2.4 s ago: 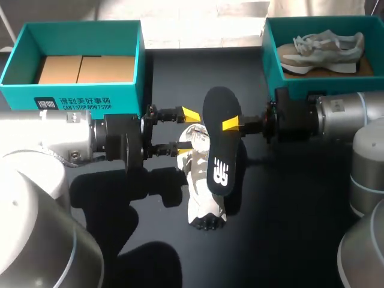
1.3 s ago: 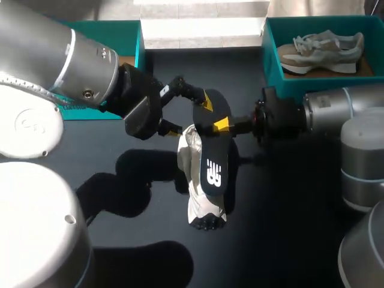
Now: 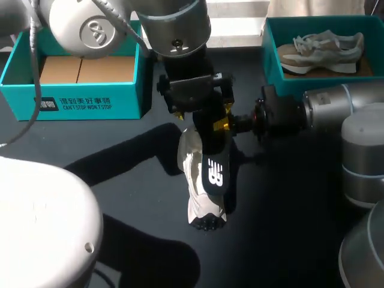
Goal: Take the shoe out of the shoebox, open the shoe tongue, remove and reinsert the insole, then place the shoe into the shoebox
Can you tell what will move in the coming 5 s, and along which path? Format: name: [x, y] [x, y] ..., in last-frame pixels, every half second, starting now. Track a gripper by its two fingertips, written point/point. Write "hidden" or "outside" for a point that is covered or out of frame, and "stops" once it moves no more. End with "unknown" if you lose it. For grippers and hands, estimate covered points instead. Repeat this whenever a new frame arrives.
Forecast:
black insole with white logo: [215, 141] [216, 141] [217, 139] [221, 137] [221, 138] [220, 137] [215, 135] [209, 136] [203, 138] stops
robot's left gripper: [223, 112]/[184, 119] [225, 114]/[186, 121] [223, 110]/[185, 122] [205, 109]/[173, 125] [192, 115]/[169, 131] [187, 113]/[169, 132] [182, 110]/[172, 132] [187, 112]/[184, 125] [199, 112]/[198, 121] [206, 118]/[205, 120] [206, 117]/[205, 119]
robot's right gripper: [213, 131]/[214, 132] [214, 131]/[214, 132] [216, 129]/[216, 129] [221, 126]/[221, 127] [221, 128]/[222, 129] [221, 127]/[221, 128] [216, 124]/[217, 125] [210, 124]/[210, 125] [203, 127]/[203, 128] [202, 126]/[202, 127] [203, 126]/[205, 132]

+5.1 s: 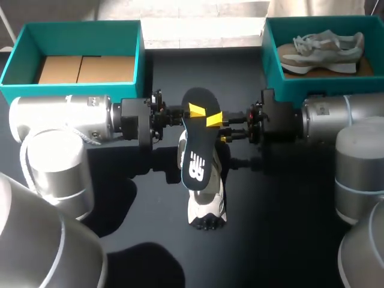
black insole with white logo: [200, 137] [179, 134] [174, 134] [173, 135] [173, 144] [172, 169] [178, 190] [183, 198] [188, 203] [196, 209] [200, 211]
robot's left gripper: [205, 117]/[204, 118] [190, 116]/[190, 119] [185, 117]/[185, 119] [185, 117]/[185, 119] [187, 123]/[187, 125] [186, 145]/[186, 148] [192, 176]/[192, 178] [194, 178]/[194, 181] [200, 189]/[200, 191] [206, 196]/[206, 199] [209, 194]/[209, 196]
robot's right gripper: [206, 126]/[208, 135] [221, 128]/[231, 132] [224, 134]/[233, 125] [226, 144]/[230, 119] [236, 146]/[233, 113] [238, 165]/[234, 130] [240, 192]/[233, 157] [237, 192]/[230, 157] [247, 190]/[239, 157] [247, 191]/[236, 159] [240, 192]/[228, 161]

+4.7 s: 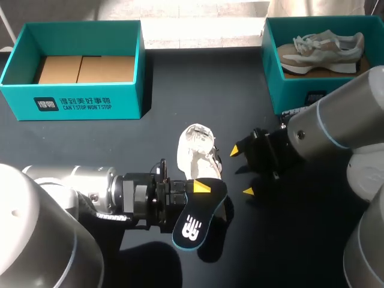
black insole with white logo: [199, 212] [200, 211] [205, 208] [206, 200] [208, 193] [208, 193] [206, 190] [205, 184] [206, 174] stops
robot's left gripper: [209, 194]/[209, 197] [209, 193]/[209, 195] [210, 191]/[210, 193] [207, 182]/[207, 184] [209, 176]/[209, 182] [207, 174]/[207, 183] [206, 190]/[206, 192] [204, 190]/[204, 192] [205, 177]/[205, 179] [205, 171]/[205, 183] [203, 186]/[203, 187]
robot's right gripper: [246, 191]/[234, 160] [237, 190]/[225, 159] stops

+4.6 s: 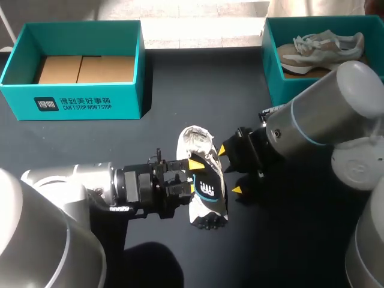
robot's left gripper: [204, 170]/[204, 184] [203, 187]/[203, 189] [201, 179]/[202, 181] [204, 175]/[205, 186] [203, 187]/[203, 189] [202, 181]/[202, 185] [204, 185]/[204, 190] [202, 186]/[202, 188] [202, 171]/[202, 190] [197, 169]/[196, 189] [188, 158]/[180, 181]

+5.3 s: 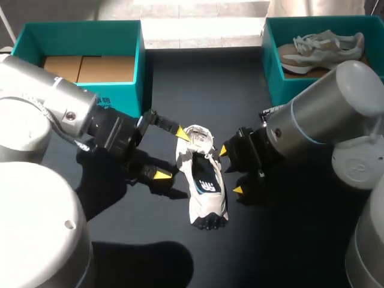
robot's left gripper: [188, 144]/[172, 177] [192, 144]/[169, 173] [191, 151]/[166, 175] [186, 157]/[180, 161] [189, 163]/[189, 163] [195, 181]/[194, 181] [199, 175]/[198, 175] [201, 184]/[200, 184] [206, 186]/[205, 186] [206, 195]/[205, 195] [210, 197]/[209, 197]
robot's right gripper: [235, 190]/[223, 159] [261, 169]/[248, 138] [279, 148]/[264, 116] [284, 147]/[268, 115] stops

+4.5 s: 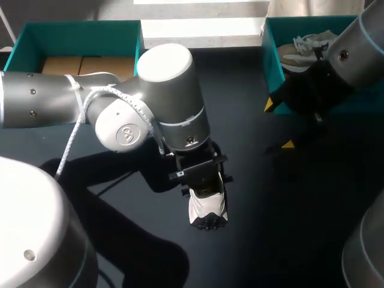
robot's left gripper: [206, 195]/[205, 195] [210, 197]/[209, 197] [209, 204]/[208, 205] [205, 191]/[204, 191] [204, 171]/[203, 171] [215, 167]/[193, 173] [218, 164]/[186, 172] [216, 152]/[183, 159] [206, 135]/[176, 142] [199, 143]/[190, 145] [200, 156]/[193, 157]

